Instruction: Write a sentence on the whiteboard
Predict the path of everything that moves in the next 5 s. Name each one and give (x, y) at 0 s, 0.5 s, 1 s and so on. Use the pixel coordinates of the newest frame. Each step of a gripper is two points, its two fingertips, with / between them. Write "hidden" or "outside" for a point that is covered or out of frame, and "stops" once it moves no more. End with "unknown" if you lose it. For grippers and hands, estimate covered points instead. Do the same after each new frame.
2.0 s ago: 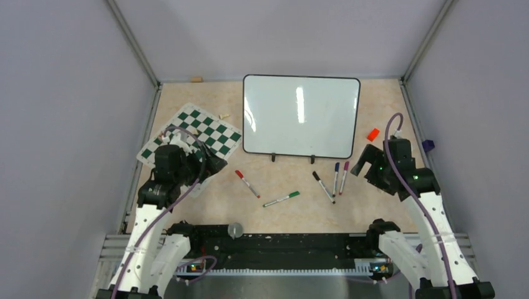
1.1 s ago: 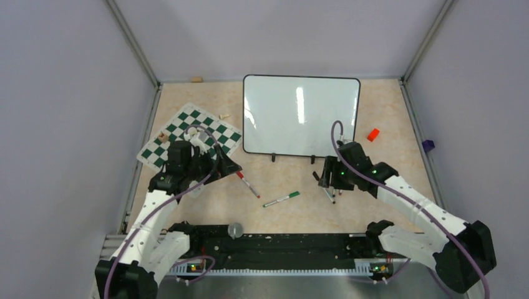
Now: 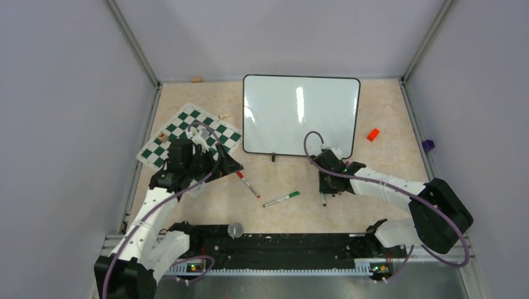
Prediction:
black marker with white barrel: (322, 188) (306, 174) (286, 164) (269, 156) (268, 155) (268, 150) (270, 135) (270, 113) (271, 108) (273, 109) (277, 115)
black marker cap: hidden (302, 159) (280, 149) (263, 141) (261, 140) (260, 140) hidden hidden hidden hidden hidden
robot's left gripper: (227, 173)/(242, 167) (242, 158)/(254, 150) (257, 144)/(266, 135) (264, 140)/(270, 134) (266, 137)/(267, 136) (267, 136)/(268, 135) (266, 115)/(266, 114) (259, 93)/(258, 92) (260, 89)/(259, 88) (259, 90)/(259, 89) (226, 88)/(226, 87)
robot's right gripper: (323, 190)/(323, 190) (306, 175)/(307, 175) (280, 155)/(280, 155) (267, 156)/(268, 156) (265, 154)/(265, 154) (260, 153)/(271, 151) (258, 127)/(270, 128) (265, 112)/(271, 115) (267, 107)/(270, 109) (266, 106)/(267, 107) (274, 120)/(275, 120)

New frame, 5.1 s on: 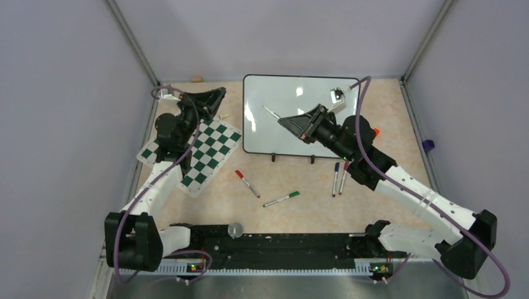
black marker with white barrel: (279, 116) (298, 136) (309, 142) (315, 143) (319, 144) (323, 150) (332, 161) (343, 170) (347, 171) (340, 164) (319, 149)
robot's left gripper: (224, 90)/(224, 88) (235, 124)/(236, 123) (253, 164)/(255, 164) (258, 174)/(260, 174) (262, 180)/(264, 180) (261, 185)/(268, 186) (254, 177)/(274, 178) (246, 175)/(268, 172) (232, 167)/(255, 162) (221, 147)/(239, 138) (211, 134)/(223, 120)
robot's right gripper: (280, 120)/(281, 120) (297, 135)/(298, 136) (307, 140)/(308, 141) (314, 141)/(315, 141) (318, 143)/(319, 143) (320, 150)/(321, 151) (324, 159)/(326, 159) (341, 171)/(342, 171) (350, 172)/(352, 172) (337, 164)/(338, 164) (315, 150)/(317, 150)

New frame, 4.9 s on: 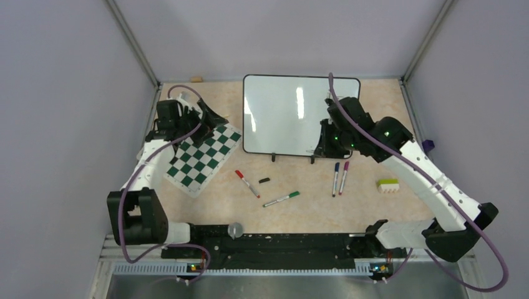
black marker with white barrel: (322, 151) (311, 140) (307, 131) (307, 120) (313, 104) stops
robot's left gripper: (214, 134)/(227, 121) (203, 129)/(212, 115) (206, 118)/(214, 107) (215, 116)/(221, 107) (218, 110)/(223, 103) (231, 104)/(233, 102) (240, 105)/(241, 106) (243, 105)/(243, 105) (251, 109)/(251, 109) (257, 112)/(257, 113) (257, 117)/(257, 117)
robot's right gripper: (317, 152)/(319, 152) (306, 140)/(308, 140) (302, 133)/(303, 133) (301, 119)/(302, 119) (310, 102)/(312, 102) (311, 100)/(312, 100) stops

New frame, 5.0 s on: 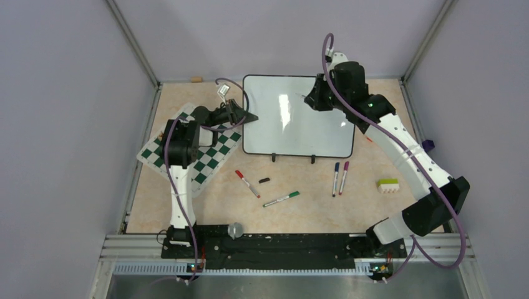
robot's left gripper: (257, 117)/(257, 117) (260, 119)/(260, 119) (268, 123)/(268, 123) (271, 135)/(271, 136) (270, 137)/(270, 139) (262, 127)/(262, 129) stops

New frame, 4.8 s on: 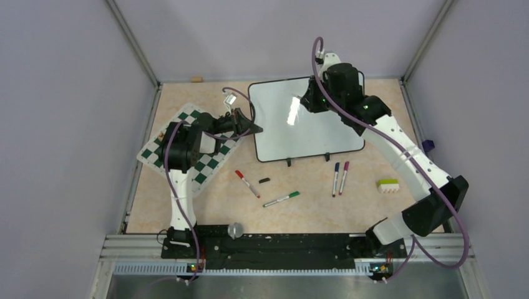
black marker with white barrel: (308, 102) (303, 97) (302, 95) (301, 93) (289, 89) (276, 91) (274, 92) (273, 93) stops
robot's right gripper: (302, 100)/(304, 100) (299, 96)/(301, 95) (296, 94)/(297, 94) (295, 93)/(297, 93) (283, 88)/(285, 88) (270, 92)/(271, 92) (266, 94)/(267, 94) (267, 93)/(268, 93) (267, 95)/(268, 94) stops

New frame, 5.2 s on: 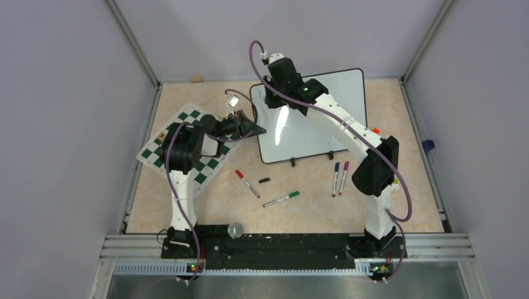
black marker with white barrel: (273, 100) (274, 106) (275, 102) (276, 95) (277, 94) (275, 95) (274, 98) (274, 102) (279, 107) (281, 103) (283, 97)
robot's right gripper: (267, 101)/(268, 101) (269, 107)/(270, 107) (268, 100)/(269, 100) (271, 96)/(272, 95) (271, 93)/(272, 93) (271, 96)/(272, 95) (269, 100)/(271, 100) (269, 102)/(270, 102) (276, 108)/(277, 108) (274, 104)/(276, 104) (279, 96)/(280, 96)

